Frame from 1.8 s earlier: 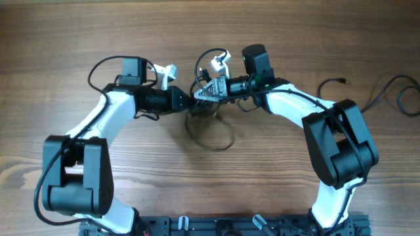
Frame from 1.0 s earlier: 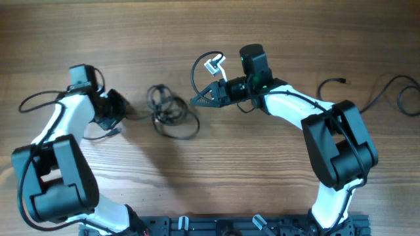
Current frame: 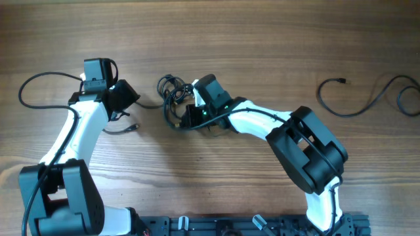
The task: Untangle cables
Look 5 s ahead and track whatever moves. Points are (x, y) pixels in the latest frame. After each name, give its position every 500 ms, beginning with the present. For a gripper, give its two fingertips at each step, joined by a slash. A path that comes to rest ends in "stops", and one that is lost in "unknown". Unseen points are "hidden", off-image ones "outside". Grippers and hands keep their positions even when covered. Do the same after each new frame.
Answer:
tangled black cable bundle: (176, 105) (194, 115) (194, 115) (193, 111) (190, 103) (186, 92) (190, 83) (181, 82) (160, 83) (144, 83) (144, 83)
robot's left gripper: (118, 104)/(132, 93) (120, 104)/(134, 92) (123, 103)/(136, 91) (123, 103)/(137, 91) (148, 90)/(162, 85) (163, 86)/(172, 84) (172, 83)/(180, 79) (178, 81)/(184, 77) (116, 115)/(122, 106) (106, 86)/(119, 75) (136, 68)/(150, 63)
robot's right gripper: (183, 121)/(183, 121) (197, 111)/(200, 110) (186, 105)/(190, 104) (185, 105)/(186, 105) (177, 95)/(178, 95) (176, 78)/(176, 79) (177, 71)/(177, 71) (178, 72)/(178, 72) (203, 49)/(203, 49) (209, 60)/(208, 61) (202, 92)/(206, 93)

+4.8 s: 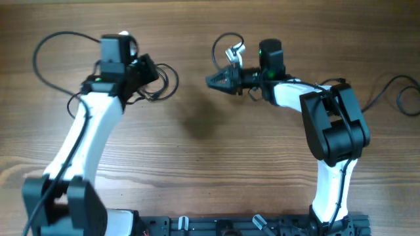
tangled black cable bundle: (144, 83) (144, 83) (146, 83) (158, 92) (175, 104) (187, 100) (213, 87) (205, 89) (203, 89) (207, 87) (207, 86)
robot's left gripper: (137, 70)/(153, 64) (140, 65)/(151, 61) (142, 64)/(142, 64) (162, 71)/(163, 70) (173, 90)/(173, 89) (174, 103)/(175, 103) (152, 106)/(161, 99) (173, 107)/(188, 107) (181, 105)/(196, 113) (193, 101)/(202, 107) (194, 86)/(203, 90)
robot's right gripper: (206, 83)/(207, 86) (199, 93)/(204, 94) (200, 93)/(204, 94) (197, 90)/(198, 91) (171, 97)/(176, 106) (190, 101)/(191, 102) (221, 90)/(225, 93) (198, 101)/(208, 108) (202, 100)/(213, 107) (213, 94)/(225, 102) (213, 93)/(225, 102)

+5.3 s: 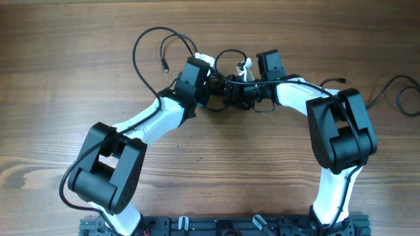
tangled black cable bundle: (207, 85) (199, 91) (191, 97) (189, 99) (189, 101) (188, 102) (186, 105) (188, 107) stops
robot's left gripper: (199, 80)/(202, 81) (182, 88)/(182, 88) (186, 93)/(186, 93) (184, 94)/(185, 94) (184, 94)/(184, 94) (184, 95)/(184, 95) (184, 93)/(184, 93) (177, 98)/(177, 98) (175, 98)/(175, 98) (180, 97)/(180, 97) (182, 98)/(182, 98)
robot's right gripper: (213, 93)/(225, 102) (200, 96)/(208, 103) (189, 98)/(195, 104) (201, 90)/(211, 95) (192, 83)/(201, 93) (206, 71)/(220, 85) (205, 102)/(216, 103) (184, 115)/(196, 103) (185, 118)/(195, 108) (182, 123)/(190, 111) (186, 112)/(187, 112)

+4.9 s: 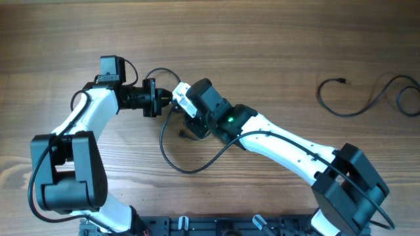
tangled black cable bundle: (187, 108) (186, 113) (184, 110) (187, 114) (185, 111) (186, 106) (186, 101) (189, 100) (196, 104) (203, 108) (205, 109)
robot's left gripper: (182, 98)/(182, 98) (177, 99)/(177, 98) (172, 101)/(172, 101) (178, 104)/(178, 104) (180, 106)/(180, 106) (179, 106)/(179, 106) (180, 103)/(180, 103) (180, 103)/(180, 103) (177, 104)/(177, 103) (183, 102)/(188, 83) (207, 112)/(218, 97)
robot's right gripper: (185, 115)/(188, 110) (174, 107)/(174, 106) (187, 105)/(191, 100) (168, 119)/(178, 122) (175, 101)/(180, 102) (174, 102)/(180, 99) (176, 98)/(183, 95) (184, 90)/(185, 90) (211, 96)/(211, 96) (216, 89)/(217, 89) (219, 87)/(219, 87)

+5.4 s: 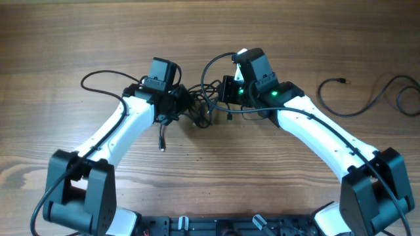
tangled black cable bundle: (200, 106) (204, 100) (207, 105) (209, 110) (207, 114) (208, 119) (210, 121) (210, 121) (210, 123) (210, 119) (211, 119)
robot's left gripper: (175, 113)/(191, 101) (165, 109)/(180, 104) (178, 102)/(179, 102) (185, 100)/(189, 100) (200, 123)/(200, 123) (188, 107)/(193, 105) (162, 96)/(171, 90) stops
robot's right gripper: (218, 88)/(218, 88) (244, 98)/(244, 98) (236, 116)/(237, 116) (238, 124)/(238, 124) (238, 122)/(239, 122) (224, 87)/(234, 85) (213, 111)/(222, 105) (205, 112)/(212, 105) (207, 113)/(212, 106) (212, 103)/(215, 99) (214, 111)/(218, 103)

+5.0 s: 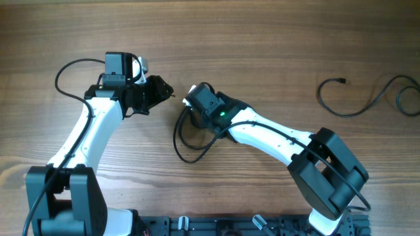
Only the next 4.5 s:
tangled black cable bundle: (211, 119) (218, 113) (207, 106) (214, 97) (221, 88) (228, 79) (227, 79) (179, 81) (172, 82) (184, 83)
robot's left gripper: (161, 97)/(172, 90) (160, 97)/(172, 90) (165, 97)/(181, 88) (192, 112)/(192, 112) (180, 99)/(190, 95) (201, 67)/(216, 80) (216, 78)/(220, 82) (156, 96)/(156, 96) (156, 95)/(156, 95) (168, 93)/(168, 93)
robot's right gripper: (214, 111)/(218, 103) (223, 100)/(223, 99) (205, 86)/(205, 85) (211, 56)/(211, 56) (235, 42)/(235, 42) (235, 43)/(235, 43) (235, 44)/(235, 44) (260, 37)/(260, 37) (266, 61)/(277, 67) (205, 72)/(214, 84)

